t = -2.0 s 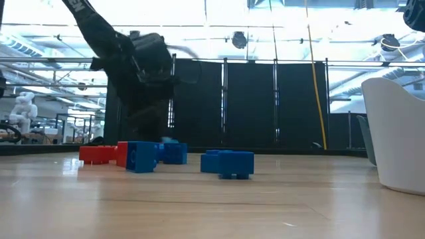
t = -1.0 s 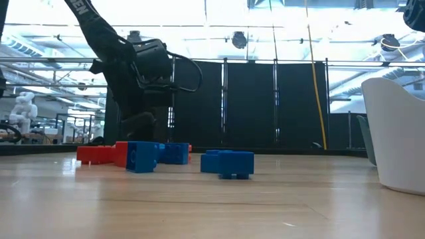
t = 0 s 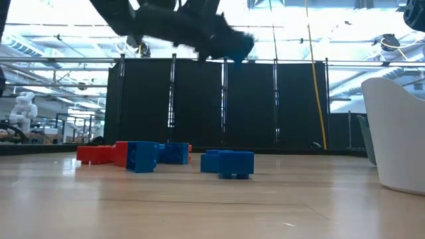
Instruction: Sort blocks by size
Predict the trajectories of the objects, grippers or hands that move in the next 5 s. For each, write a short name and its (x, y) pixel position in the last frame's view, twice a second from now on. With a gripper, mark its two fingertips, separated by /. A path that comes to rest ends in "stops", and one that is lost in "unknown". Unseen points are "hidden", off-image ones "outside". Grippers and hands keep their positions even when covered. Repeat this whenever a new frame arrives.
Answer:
large blue block: (239, 52) (327, 53) (388, 58) hidden hidden hidden hidden hidden hidden hidden hidden
small blue brick: hidden hidden hidden hidden hidden hidden hidden hidden hidden (277, 30) (369, 20)
robot's left gripper: (251, 50)/(255, 43) (341, 47)/(350, 39) (404, 54)/(421, 45) (391, 60)/(413, 50) (247, 109)/(239, 107) (184, 122)/(184, 128) (172, 146)/(172, 152) (178, 149)/(178, 151) (187, 141)/(188, 142) (272, 15)/(274, 7) (377, 15)/(387, 2)

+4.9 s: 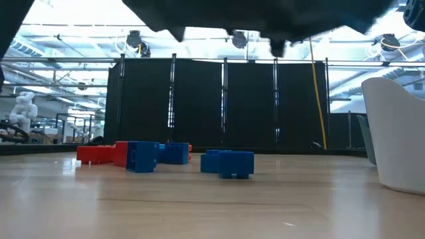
small blue brick: (362, 20) (400, 15) (408, 7) hidden hidden hidden hidden hidden hidden hidden hidden
small blue brick: (236, 165) (236, 165) (236, 165) (236, 165) (256, 165) (288, 167) (293, 167) (298, 167) (301, 166) (301, 166) (288, 157)
robot's left gripper: (366, 11)/outside outside outside (367, 36)/(373, 20) (229, 155)/(211, 156) (250, 151)/(237, 153) (293, 148)/(282, 156) (307, 149)/(299, 159) (309, 160)/(311, 166) (310, 184)/(314, 190) (303, 164)/(305, 165)

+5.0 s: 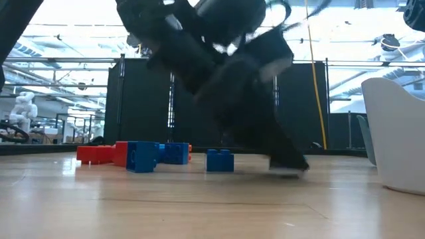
small blue brick: (288, 157) hidden (423, 30) hidden hidden hidden hidden hidden hidden hidden hidden
small blue brick: (220, 161) (220, 161) (220, 161) (220, 161) (220, 161) (220, 161) (218, 162) (218, 162) (217, 163) (251, 108) hidden
robot's left gripper: (303, 164)/(305, 165) outside outside outside (329, 70)/(338, 66) (226, 140)/(229, 146) (229, 132)/(233, 132) (221, 164)/(223, 173) (222, 174)/(222, 178) (290, 68)/(297, 62) outside

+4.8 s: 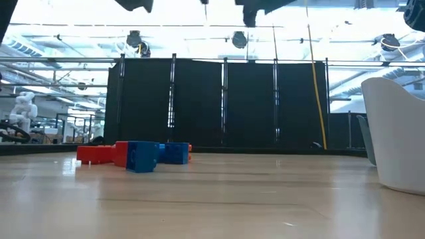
small blue brick: (141, 157) (141, 157) (141, 157) (141, 157) (141, 157) (141, 157) (168, 132) (207, 94) hidden (424, 35) hidden
robot's left gripper: outside outside outside (324, 14)/outside (163, 126)/(128, 129) (162, 162)/(127, 172) (155, 173)/(143, 176) (280, 9)/(279, 3) outside outside (346, 16)/(356, 8)

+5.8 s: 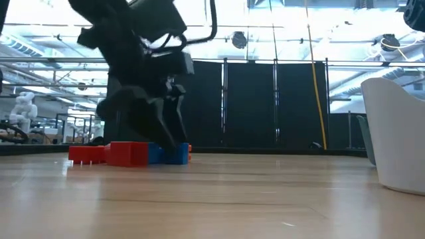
small blue brick: (175, 153) (175, 153) (175, 153) (185, 146) hidden (418, 13) hidden hidden hidden hidden hidden
large red block: (127, 154) (114, 153) stops
small red brick: (84, 155) (70, 154) stops
robot's left gripper: (184, 141)/(173, 150) (182, 146)/(172, 154) (182, 163)/(174, 170) (238, 107)/(238, 107) outside outside outside (220, 97)/(231, 104) (178, 129)/(194, 138) (182, 150)/(198, 158) (193, 157)/(198, 160)

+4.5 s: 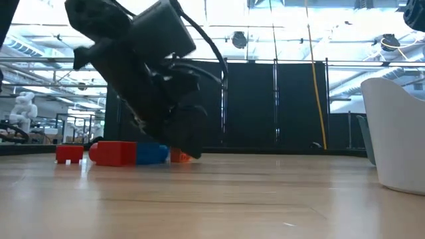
small orange brick: (181, 152) (185, 153) (292, 23) hidden hidden hidden hidden hidden hidden hidden hidden
large blue block: (149, 153) (146, 153) (146, 153) (146, 153) (146, 153) (146, 153) (146, 153) (147, 153) (157, 153) (247, 28) (306, 11)
large red block: (114, 153) (112, 153) (112, 153) (112, 153) (112, 153) (111, 153) (110, 153) (105, 153) (80, 151) stops
small red brick: (70, 154) (70, 154) (70, 154) (70, 154) (70, 154) (70, 154) (70, 154) (70, 154) (40, 153) stops
robot's left gripper: (182, 150)/(198, 158) (193, 157)/(198, 160) (304, 26)/(311, 19) outside outside (279, 45)/(281, 39) (154, 129)/(149, 135) (148, 149)/(143, 155) (151, 161)/(149, 164) (244, 41)/(249, 34) (284, 8)/outside

